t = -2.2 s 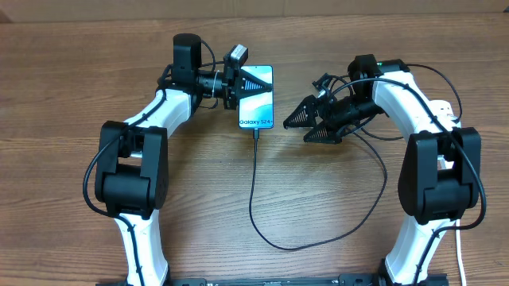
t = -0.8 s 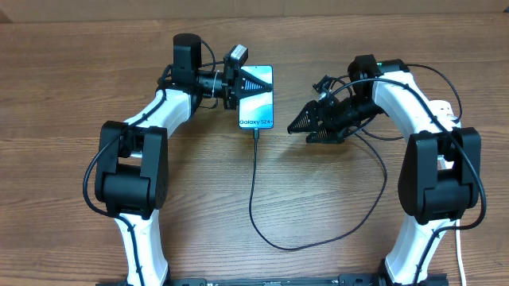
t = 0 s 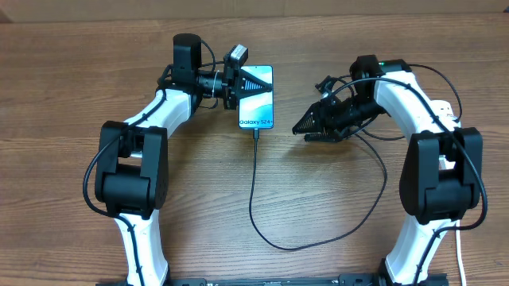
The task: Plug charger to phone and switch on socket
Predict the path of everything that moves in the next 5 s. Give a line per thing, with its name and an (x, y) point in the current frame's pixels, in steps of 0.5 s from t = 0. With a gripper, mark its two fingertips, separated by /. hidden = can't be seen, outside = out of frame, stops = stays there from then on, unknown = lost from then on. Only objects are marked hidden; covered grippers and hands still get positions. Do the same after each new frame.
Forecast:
robot's right gripper: (297, 131)/(306, 137) (301, 117)/(311, 121) (302, 123)/(307, 126) (307, 119)/(315, 120) (293, 127)/(301, 128) (292, 135)/(314, 136) (289, 134)/(311, 135) (289, 134)/(311, 135) (287, 135)/(309, 136) (281, 138)/(303, 139) (269, 154)/(285, 154)

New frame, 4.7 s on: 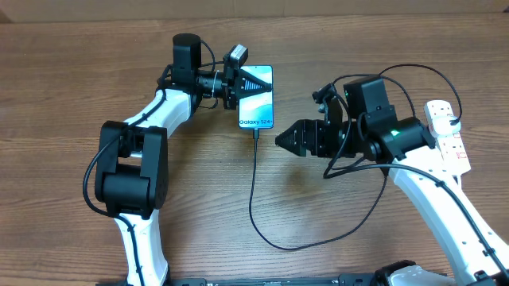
blue-screen smartphone: (256, 97) (256, 98) (259, 99) (259, 99) (259, 99) (258, 98) (259, 98) (260, 99) (265, 102) (272, 105) (278, 107)
robot's left gripper: (270, 90)/(270, 90) (270, 90)/(270, 90) (273, 92)/(273, 92) (273, 92)/(273, 92) (273, 92)/(273, 92) (273, 92)/(273, 92) (273, 91)/(273, 91) (273, 91)/(273, 91) (275, 93)/(275, 93) (292, 104)/(292, 104) (292, 112)/(295, 97)
robot's right gripper: (278, 144)/(300, 145) (265, 147)/(278, 147) (261, 139)/(266, 141) (261, 137)/(266, 139) (255, 143)/(255, 143) (255, 142)/(255, 142) (257, 140)/(257, 140) (254, 137)/(261, 139) (265, 122)/(278, 130) (275, 124)/(277, 126) (279, 124)/(279, 124)

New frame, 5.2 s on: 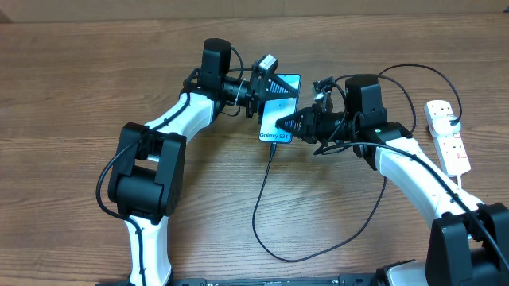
blue-screen smartphone: (280, 108) (285, 122) (285, 128) (281, 129) (266, 135) (262, 138) (257, 138) (255, 140) stops
robot's left gripper: (292, 113)/(296, 95) (265, 98)/(268, 78) (239, 113)/(249, 94) (181, 111)/(205, 93) (145, 121)/(179, 105) stops
robot's right gripper: (279, 125)/(279, 125) (283, 139)/(283, 139) (283, 144)/(283, 144) (280, 142)/(280, 142) (266, 150)/(266, 150) (263, 153)/(263, 153) (258, 153)/(258, 153) (256, 152)/(259, 153) (256, 151)/(263, 151) (253, 149)/(268, 150) (254, 147)/(270, 147)

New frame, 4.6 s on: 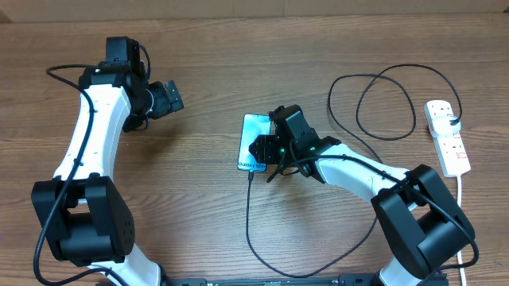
robot's right gripper: (253, 149)/(268, 150) (254, 145)/(272, 145) (279, 141)/(279, 141) (305, 131)/(305, 131) (335, 122)/(335, 122) (351, 117)/(351, 117) (374, 106)/(375, 106) (371, 97)/(379, 100) (375, 98)/(375, 98) (412, 97)/(412, 97) (415, 103)/(415, 103)

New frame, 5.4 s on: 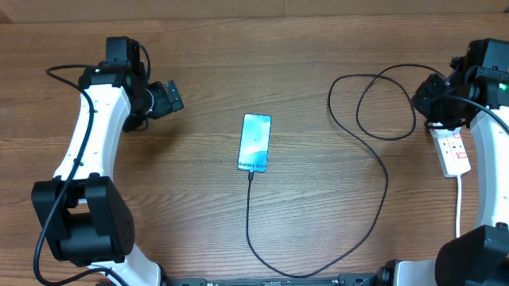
robot's right gripper: (415, 103)/(415, 103) (416, 103)/(416, 104) (418, 103)/(420, 105) (419, 102)/(425, 107) (409, 91)/(442, 115) (412, 92)/(446, 116) (417, 93)/(453, 117) (425, 92)/(461, 117) (427, 86)/(463, 111) (421, 94)/(457, 118) (446, 112)/(478, 140)

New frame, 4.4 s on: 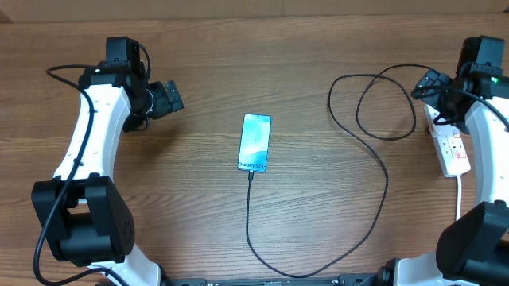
robot's right gripper: (421, 93)/(456, 117) (439, 109)/(472, 136) (483, 124)/(507, 159) (493, 127)/outside (494, 125)/outside (492, 128)/outside (491, 128)/outside (496, 128)/outside (494, 135)/outside (494, 133)/outside (496, 131)/outside

